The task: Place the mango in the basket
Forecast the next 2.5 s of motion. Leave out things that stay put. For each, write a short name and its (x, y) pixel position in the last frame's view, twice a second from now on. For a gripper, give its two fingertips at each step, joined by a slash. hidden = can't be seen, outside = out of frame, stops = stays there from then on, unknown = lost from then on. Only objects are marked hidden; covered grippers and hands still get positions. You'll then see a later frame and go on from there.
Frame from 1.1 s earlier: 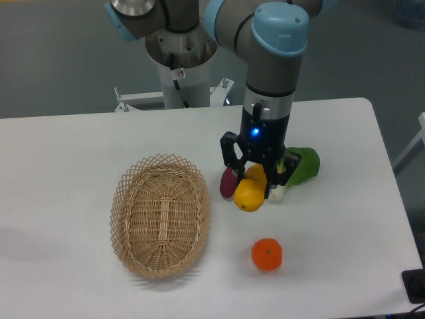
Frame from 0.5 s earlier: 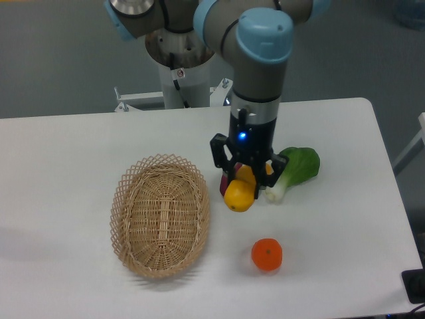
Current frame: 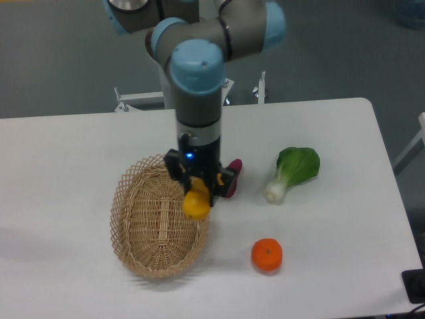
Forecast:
yellow mango: (201, 197) (182, 205) (164, 212) (159, 215) stops
black robot gripper: (187, 193)/(212, 203) (169, 201)/(192, 212) (151, 209)/(171, 221) (150, 213)/(175, 225) (154, 216)/(186, 229) (157, 218)/(194, 231)

